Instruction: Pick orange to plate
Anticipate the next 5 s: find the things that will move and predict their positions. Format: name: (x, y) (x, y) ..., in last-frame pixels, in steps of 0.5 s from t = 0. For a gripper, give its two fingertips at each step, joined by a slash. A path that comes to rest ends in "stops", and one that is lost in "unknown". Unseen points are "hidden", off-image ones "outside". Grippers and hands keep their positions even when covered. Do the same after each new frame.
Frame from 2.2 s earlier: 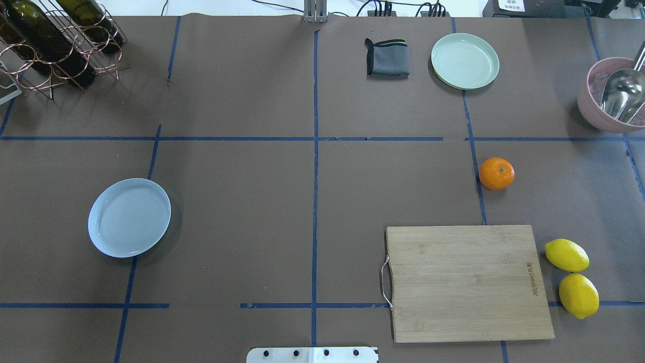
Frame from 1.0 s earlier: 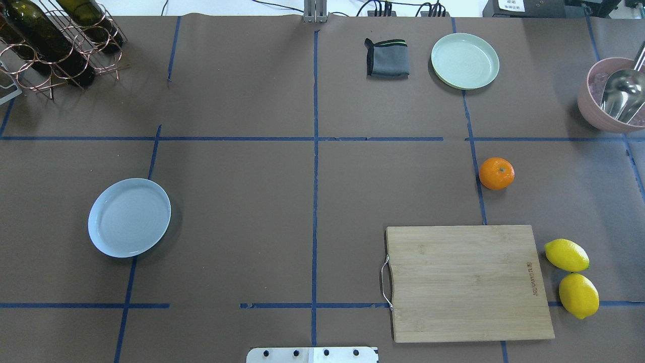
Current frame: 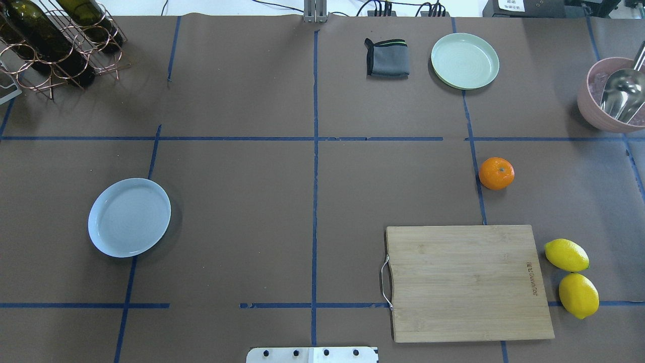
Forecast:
light blue plate: (129, 217) (129, 217) (131, 217) (132, 218) (151, 207) (216, 182) (281, 167) (313, 173) stops
robot's left gripper: (3, 137)/(29, 153) (73, 176)/(96, 179) (93, 193)/(114, 195) (105, 201)/(115, 202) (118, 199)/(119, 199) (180, 169)/(180, 169) (261, 162)/(262, 162) (279, 168)/(279, 168) (274, 170)/(286, 170) (197, 132)/(231, 142) (8, 85)/(43, 106)

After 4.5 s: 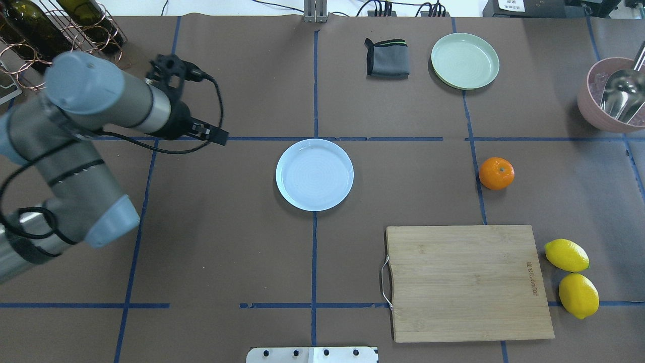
orange: (496, 173) (496, 173) (496, 173) (496, 173) (496, 173) (496, 173) (496, 173) (493, 172) (486, 170) (432, 160) (352, 152)
robot's left gripper: (187, 127)/(221, 139) outside/(28, 105) outside outside outside stops
robot's right gripper: outside outside (642, 124)/outside (596, 129)/(629, 117) (517, 152)/(553, 145) (487, 171)/(522, 163) (487, 175)/(522, 167) (481, 179)/(516, 170) (478, 176)/(508, 168) (411, 155)/(441, 151) (323, 152)/(355, 152)

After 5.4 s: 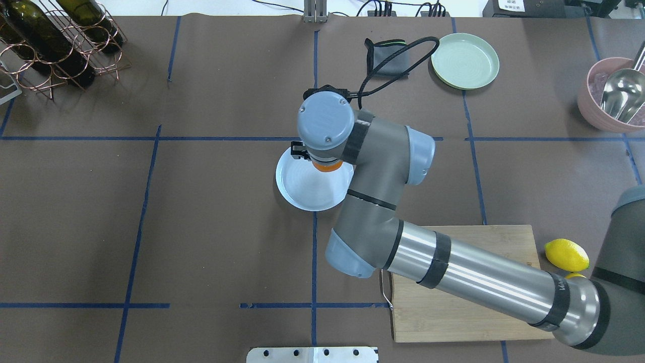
orange: (326, 156) (317, 174) stops
robot's right gripper: (305, 166)/(336, 166) (305, 175)/(335, 176) (293, 170)/(329, 172) (339, 132)/(378, 130) (486, 83)/(527, 68) outside outside outside outside stops

